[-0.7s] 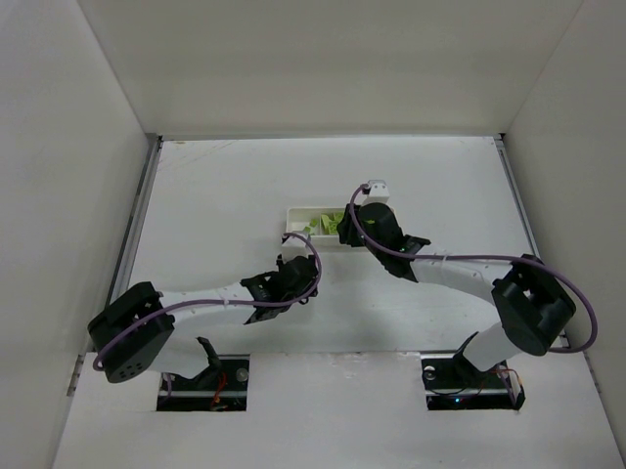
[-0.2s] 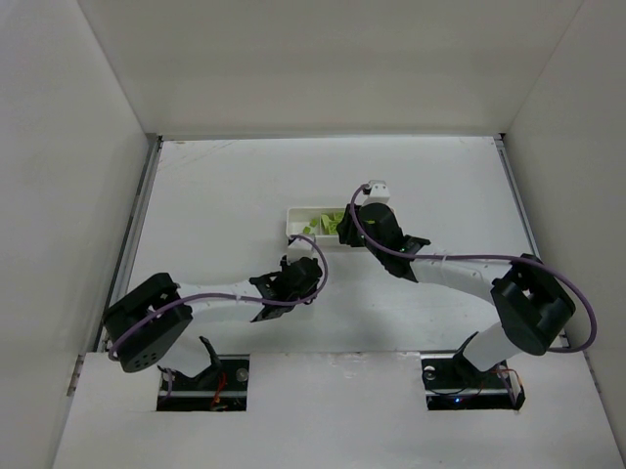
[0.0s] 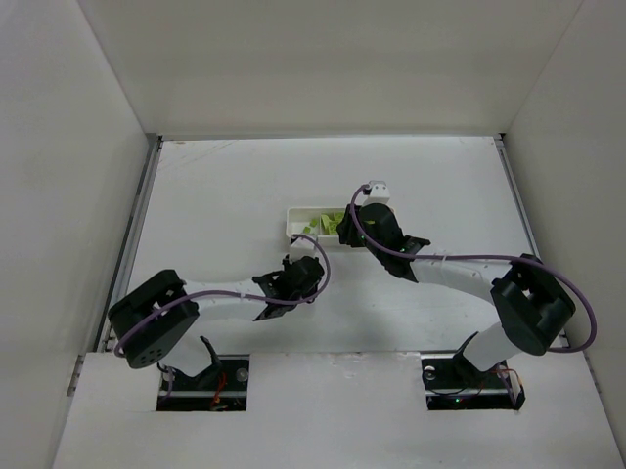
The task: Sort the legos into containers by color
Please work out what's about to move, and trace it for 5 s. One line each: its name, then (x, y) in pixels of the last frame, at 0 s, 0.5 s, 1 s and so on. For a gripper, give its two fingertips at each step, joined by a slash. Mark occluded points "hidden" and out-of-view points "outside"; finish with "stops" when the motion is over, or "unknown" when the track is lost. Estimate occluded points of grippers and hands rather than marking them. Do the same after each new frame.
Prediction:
small lime green lego: hidden hidden (309, 259) (309, 259) hidden hidden hidden hidden (307, 226) (307, 226) hidden
robot's left gripper: (305, 278)/(314, 279) (306, 258)/(313, 258) (304, 221)/(310, 220) (281, 216)/(297, 213) (256, 267)/(271, 263) (264, 277)/(278, 274) (268, 283)/(282, 281) (280, 284)/(294, 283) (292, 280)/(305, 279) (296, 275)/(306, 274) (298, 273)/(303, 272)
robot's right gripper: (338, 226)/(350, 226) (340, 227)/(350, 227) (334, 232)/(340, 231) (315, 240)/(324, 238) (308, 257)/(320, 255) (302, 262)/(312, 260) (307, 258)/(311, 258) (306, 229)/(309, 228) (316, 221)/(329, 220) (329, 230)/(342, 229) (333, 229)/(346, 228)

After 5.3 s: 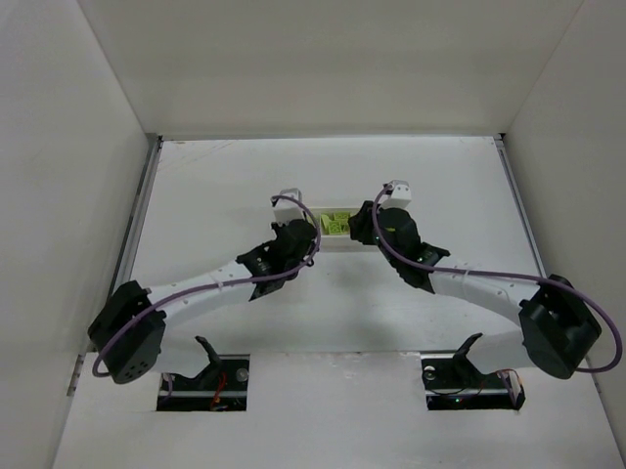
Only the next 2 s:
robot's left gripper: (305, 230)/(310, 230) (295, 222)/(311, 221) (248, 234)/(283, 224) (205, 274)/(235, 252) (212, 289)/(239, 266)
robot's right gripper: (350, 218)/(363, 219) (358, 216)/(371, 218) (382, 214)/(383, 215) (408, 220)/(436, 234) (416, 229)/(444, 244)

